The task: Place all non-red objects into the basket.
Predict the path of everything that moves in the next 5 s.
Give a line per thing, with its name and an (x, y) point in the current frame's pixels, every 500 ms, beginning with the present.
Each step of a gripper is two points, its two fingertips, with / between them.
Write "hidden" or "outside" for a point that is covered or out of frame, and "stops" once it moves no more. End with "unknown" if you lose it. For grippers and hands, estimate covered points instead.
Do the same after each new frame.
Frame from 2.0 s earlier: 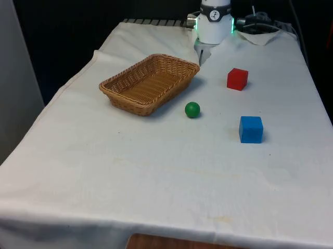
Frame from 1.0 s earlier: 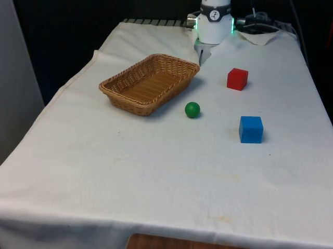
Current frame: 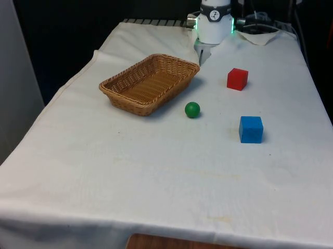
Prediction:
robot gripper: (243, 19)/(289, 20) (244, 36)/(290, 35) (246, 50)/(291, 49) (249, 61)/(294, 60) (254, 72)/(300, 70) (247, 86)/(292, 84) (241, 93)/(285, 90) (239, 101)/(281, 98) (231, 108)/(271, 106) (229, 116)/(268, 114) (229, 121)/(268, 119)

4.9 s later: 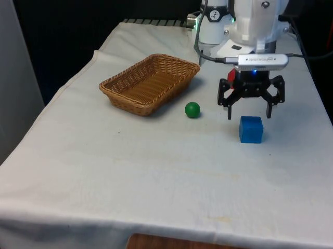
blue cube: (251, 130) (251, 130) (251, 130) (249, 130) (249, 121) (247, 105) (242, 89) (228, 79) (212, 75) (200, 70) (192, 64)
robot gripper: (229, 119)/(268, 118) (229, 127)/(268, 125) (229, 131)/(268, 130) (235, 133)/(262, 132) (237, 126)/(261, 125) (234, 111)/(259, 109) (229, 95)/(254, 93) (216, 84)/(240, 83) (200, 80)/(225, 80) (188, 74)/(212, 74) (180, 68)/(203, 68)

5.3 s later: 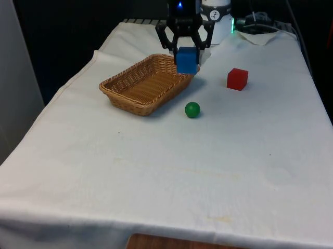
blue cube: (187, 60) (177, 58) (167, 57) (157, 59) (151, 65) (146, 68) (144, 76) (145, 82) (145, 87) stops
robot gripper: (175, 64)/(198, 64) (166, 61)/(188, 61) (157, 61)/(177, 60) (147, 63)/(167, 63) (140, 67)/(161, 68) (136, 70)/(156, 72) (135, 77)/(154, 80) (133, 79)/(156, 83) (130, 81)/(159, 85) (130, 73)/(161, 77) (136, 64)/(168, 66)

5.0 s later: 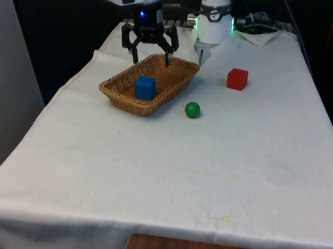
green ball: (193, 110) (193, 110) (193, 110) (193, 110) (193, 110) (193, 110) (193, 110) (193, 110) (194, 110) (196, 107) (195, 90)
robot gripper: (136, 64)/(168, 66) (150, 66)/(183, 69) (164, 69)/(198, 71) (177, 73)/(211, 75) (180, 81)/(214, 84) (181, 93)/(215, 96) (182, 101)/(215, 104) (181, 106)/(214, 109) (185, 110)/(209, 113) (188, 108)/(205, 110) (186, 92)/(205, 93)

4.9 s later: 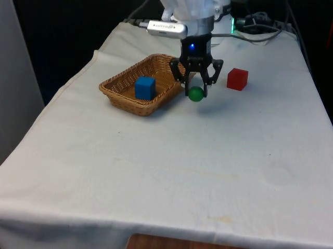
green ball: (196, 94) (195, 77) (190, 63) (182, 55) (173, 50) (166, 47) (161, 44) (159, 50) (157, 60) (152, 74) (144, 80)
robot gripper: (187, 95)/(205, 97) (185, 78)/(204, 79) (181, 65)/(199, 66) (173, 57)/(191, 58) (165, 52)/(183, 53) (158, 49)/(175, 50) (153, 46)/(169, 47) (151, 51)/(167, 53) (150, 61)/(165, 63) (147, 65)/(168, 68) (146, 63)/(173, 66)

